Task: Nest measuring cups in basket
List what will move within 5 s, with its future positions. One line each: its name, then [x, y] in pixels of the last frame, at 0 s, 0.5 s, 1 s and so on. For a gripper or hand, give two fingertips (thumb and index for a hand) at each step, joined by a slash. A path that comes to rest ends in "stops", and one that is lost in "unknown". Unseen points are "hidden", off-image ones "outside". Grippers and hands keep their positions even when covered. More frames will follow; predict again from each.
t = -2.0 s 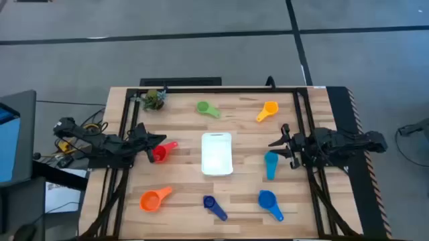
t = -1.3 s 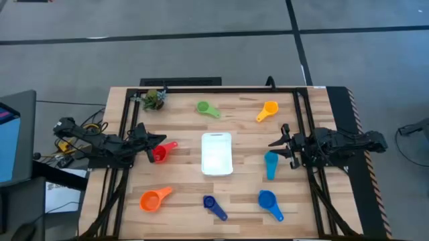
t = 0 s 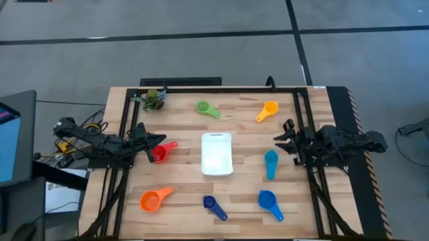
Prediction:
robot's left gripper: [166, 136]/[166, 136] [165, 133]/[165, 133] [165, 131]/[165, 132] [169, 131]/[169, 133] [174, 137]/[175, 140] [173, 139]/[175, 146] [166, 135]/[169, 140] [163, 135]/[167, 140] [163, 135]/[166, 140] [163, 134]/[166, 139] [156, 132]/[160, 135]
robot's right gripper: [275, 143]/[273, 138] [274, 116]/[276, 113] [261, 116]/[263, 112] [241, 116]/[245, 110] [237, 123]/[240, 116] [219, 124]/[222, 119] [187, 134]/[190, 125] [172, 143]/[173, 133] [171, 154]/[170, 143] [172, 150]/[170, 139] [172, 151]/[170, 140]

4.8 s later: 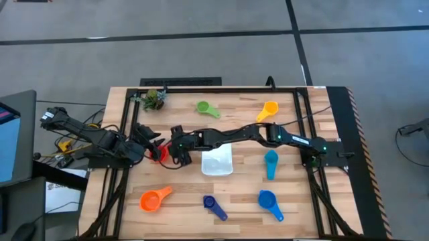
red measuring cup: [162, 152] [162, 152] [162, 153] [162, 154] [162, 155] [162, 155] [162, 154] [158, 157] [156, 167] [154, 180] [152, 193]
robot's left gripper: [162, 134]/[165, 139] [152, 138]/[157, 140] [157, 143]/[161, 146] [158, 144]/[162, 147] [161, 145]/[165, 148] [161, 145]/[165, 148] [164, 145]/[167, 148] [162, 135]/[165, 138] [160, 128]/[164, 132] [159, 127]/[163, 130] [162, 130]/[166, 134]
robot's right gripper: [172, 152]/[169, 141] [171, 151]/[169, 140] [173, 154]/[171, 143] [173, 153]/[171, 142] [174, 154]/[171, 143] [172, 150]/[171, 142] [172, 145]/[172, 144] [171, 147]/[171, 146] [165, 148]/[165, 147] [162, 161]/[162, 160] [159, 183]/[159, 183]

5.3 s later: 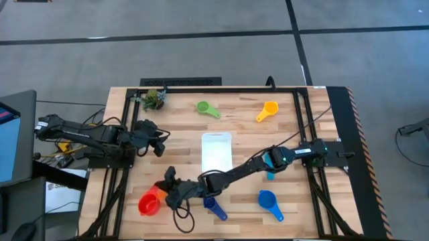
red measuring cup: [151, 202] [151, 191] [153, 194] [153, 193] [154, 192] [154, 192] [154, 192] [154, 192] [156, 193] stops
robot's left gripper: [164, 133]/[168, 137] [166, 132]/[169, 136] [166, 132]/[169, 136] [166, 132]/[169, 136] [166, 145]/[169, 149] [158, 165]/[160, 169] [148, 169]/[148, 169] [151, 176]/[151, 176] [163, 178]/[163, 178] [167, 190]/[167, 190] [156, 197]/[156, 197]
robot's right gripper: [156, 185]/[156, 185] [159, 175]/[158, 175] [158, 179]/[158, 178] [158, 180]/[157, 177] [167, 167]/[167, 162] [177, 172]/[177, 165] [182, 179]/[182, 177] [179, 196]/[179, 196] [194, 185]/[194, 185] [192, 190]/[192, 190] [171, 179]/[171, 178]

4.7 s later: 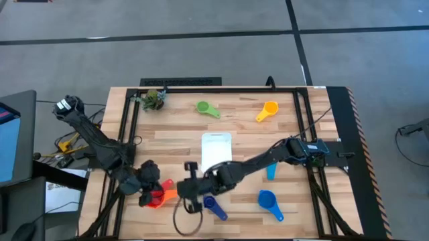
red measuring cup: [159, 192] [159, 193] [159, 193] [159, 190] [159, 188] [159, 187] [159, 187] stops
orange measuring cup: [160, 197] [161, 197] [161, 196] [161, 194] [161, 192] [161, 191] [161, 191] stops
robot's left gripper: [162, 190]/[162, 190] [155, 208]/[155, 208] [158, 221]/[158, 221] [158, 214]/[158, 214] [154, 204]/[154, 204] [158, 202]/[158, 202] [161, 201]/[161, 201] [160, 203]/[160, 203] [159, 201]/[159, 201] [159, 201]/[159, 201] [158, 198]/[158, 198]
robot's right gripper: [179, 188]/[179, 188] [168, 188]/[168, 188] [167, 172]/[167, 172] [168, 175]/[168, 175] [160, 188]/[160, 188] [169, 195]/[169, 195] [188, 165]/[188, 165] [181, 171]/[181, 171] [171, 174]/[171, 174] [174, 170]/[174, 170] [175, 170]/[175, 170]

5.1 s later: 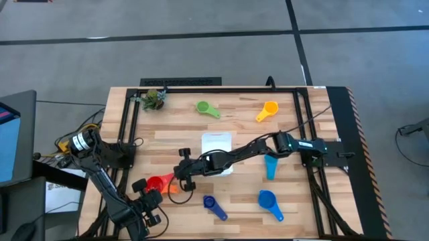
human hand: outside outside outside outside outside outside outside [186, 25]/[183, 29] [217, 27]/[212, 31] [326, 21]/[321, 25] [404, 15]/[399, 19]
robot's left gripper: [158, 198]/[158, 198] [158, 197]/[158, 197] [159, 193]/[159, 193] [159, 193]/[159, 193] [162, 190]/[162, 190] [161, 190]/[161, 190] [162, 190]/[162, 190] [164, 188]/[164, 188] stops
robot's right gripper: [174, 170]/[174, 170] [172, 166]/[172, 166] [173, 176]/[173, 176] [169, 174]/[169, 174] [171, 169]/[171, 169] [173, 163]/[173, 162] [173, 161]/[173, 161] [173, 167]/[173, 167] [172, 168]/[172, 168] [172, 174]/[172, 174] [173, 185]/[173, 184]

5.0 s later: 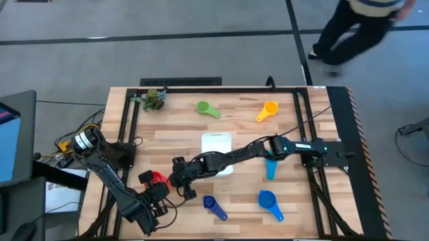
bright blue measuring cup: [270, 204] [270, 204] [270, 204] [270, 204] [270, 204] [270, 204] [270, 204] [270, 204] [270, 204] [270, 204] [255, 199]
robot's left gripper: [164, 186]/[164, 186] [166, 186]/[166, 186] [164, 181]/[164, 181] [163, 181]/[163, 181] [168, 167]/[168, 167] [164, 149]/[164, 149] [176, 156]/[176, 156] [176, 153]/[178, 158] [181, 153]/[183, 160] [181, 154]/[183, 160] [173, 155]/[175, 159]
robot's right gripper: [173, 185]/[173, 184] [177, 175]/[177, 174] [194, 169]/[194, 168] [192, 184]/[192, 184] [223, 143]/[224, 142] [260, 117]/[265, 115] [266, 135]/[273, 130] [270, 177]/[274, 172] [269, 193]/[272, 187] [269, 195]/[270, 192] [258, 194]/[259, 194]

